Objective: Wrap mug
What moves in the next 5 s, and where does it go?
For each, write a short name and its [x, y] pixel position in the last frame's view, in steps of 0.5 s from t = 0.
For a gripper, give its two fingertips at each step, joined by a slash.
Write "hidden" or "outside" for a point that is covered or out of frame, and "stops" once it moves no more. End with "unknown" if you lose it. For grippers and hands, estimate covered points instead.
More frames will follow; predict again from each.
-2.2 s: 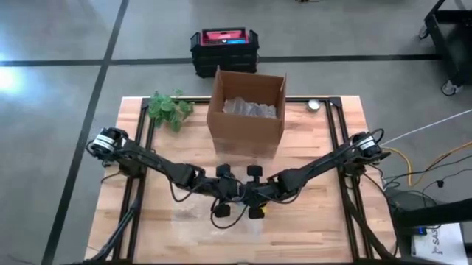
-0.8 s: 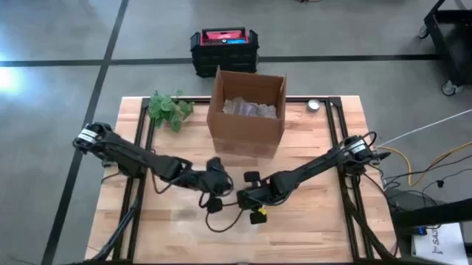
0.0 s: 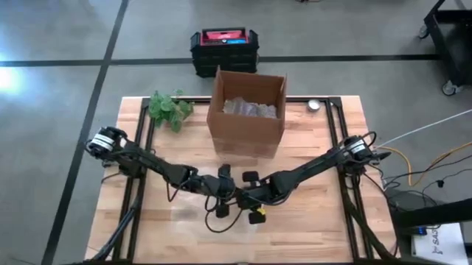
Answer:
right gripper: [236, 202]/[236, 199] [244, 198]/[244, 195] [240, 203]/[240, 200] [236, 198]/[236, 195] [239, 200]/[238, 196] [238, 201]/[238, 198] [235, 199]/[235, 196] [244, 194]/[243, 191] [239, 198]/[239, 195] [241, 196]/[240, 193] [246, 193]/[246, 190]

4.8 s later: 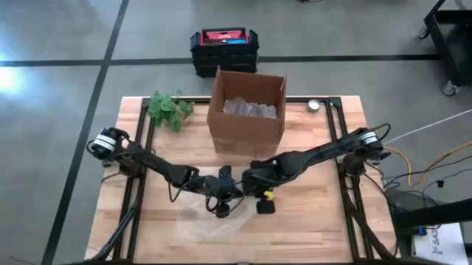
right gripper: [249, 193]/[248, 190] [243, 193]/[243, 190] [241, 194]/[240, 191] [249, 195]/[249, 192] [239, 199]/[239, 197] [235, 200]/[235, 197] [238, 198]/[238, 195] [237, 198]/[237, 195] [244, 199]/[244, 196] [246, 201]/[246, 198] [239, 200]/[239, 197]

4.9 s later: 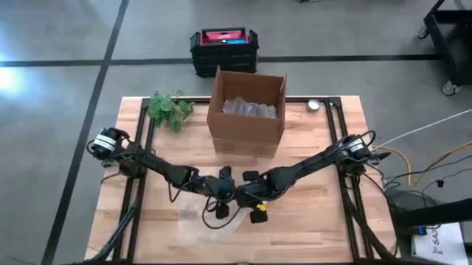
clear bubble wrap sheet: [216, 204] [217, 202] [218, 202] [218, 202] [218, 203] [218, 203] [220, 203] [232, 200] [239, 199] stops
left gripper: [244, 197]/[244, 194] [244, 197]/[244, 194] [245, 197]/[245, 194] [230, 203]/[232, 193] [185, 206]/[190, 196] [183, 205]/[186, 199] [188, 202]/[190, 200] [227, 193]/[228, 191] [251, 194]/[251, 192] [258, 195]/[258, 193] [251, 199]/[251, 196]
right gripper: [238, 200]/[238, 197] [240, 200]/[240, 195] [264, 198]/[265, 190] [270, 199]/[273, 190] [267, 201]/[269, 192] [265, 198]/[267, 191] [263, 196]/[264, 191] [260, 195]/[261, 191] [261, 195]/[262, 190] [255, 200]/[255, 195] [253, 201]/[253, 197]

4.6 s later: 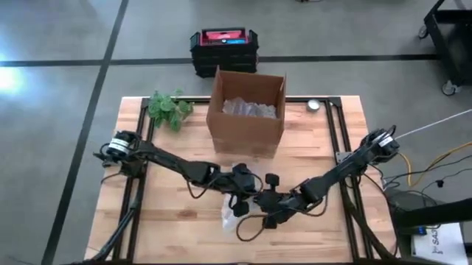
left gripper: [258, 195]/[258, 193] [249, 201]/[249, 197] [239, 206]/[240, 201] [242, 207]/[245, 198] [244, 202]/[246, 191] [242, 200]/[242, 190] [241, 201]/[241, 194] [238, 200]/[238, 195] stops
right gripper: [253, 202]/[253, 197] [253, 201]/[253, 197] [253, 200]/[253, 197] [253, 200]/[253, 197] [249, 198]/[249, 195] [245, 198]/[245, 195] [243, 199]/[243, 196] [244, 199]/[244, 195] [245, 198]/[245, 194] [243, 198]/[243, 195] [241, 199]/[241, 195]

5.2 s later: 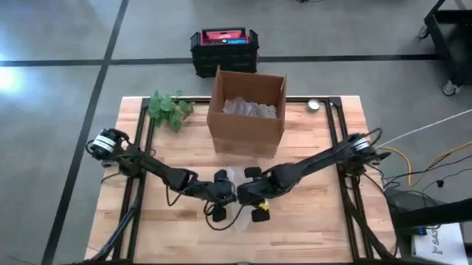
clear bubble wrap sheet: [240, 199] [242, 200] [244, 201] [242, 201] [244, 202] [245, 202] [247, 203] stops
left gripper: [235, 199]/[235, 196] [235, 199]/[235, 196] [235, 199]/[235, 196] [235, 199]/[235, 196] [233, 202]/[234, 191] [243, 198]/[243, 189] [246, 195]/[246, 192] [246, 195]/[246, 192] [246, 195]/[246, 192] [242, 203]/[243, 198] [237, 213]/[239, 205]

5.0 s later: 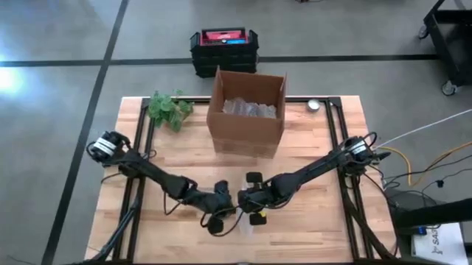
left gripper: [237, 213]/[239, 205] [240, 209]/[242, 203] [243, 205]/[244, 201] [244, 202]/[244, 199] [244, 204]/[244, 198] [243, 202]/[243, 197] [242, 199]/[242, 195] stops
right gripper: [240, 202]/[240, 199] [242, 204]/[242, 201] [244, 206]/[243, 202] [243, 197]/[243, 194] [244, 195]/[244, 192] [244, 197]/[243, 193] [244, 198]/[243, 195] [244, 200]/[243, 197] [240, 198]/[240, 195] [240, 196]/[240, 193] [243, 193]/[242, 190]

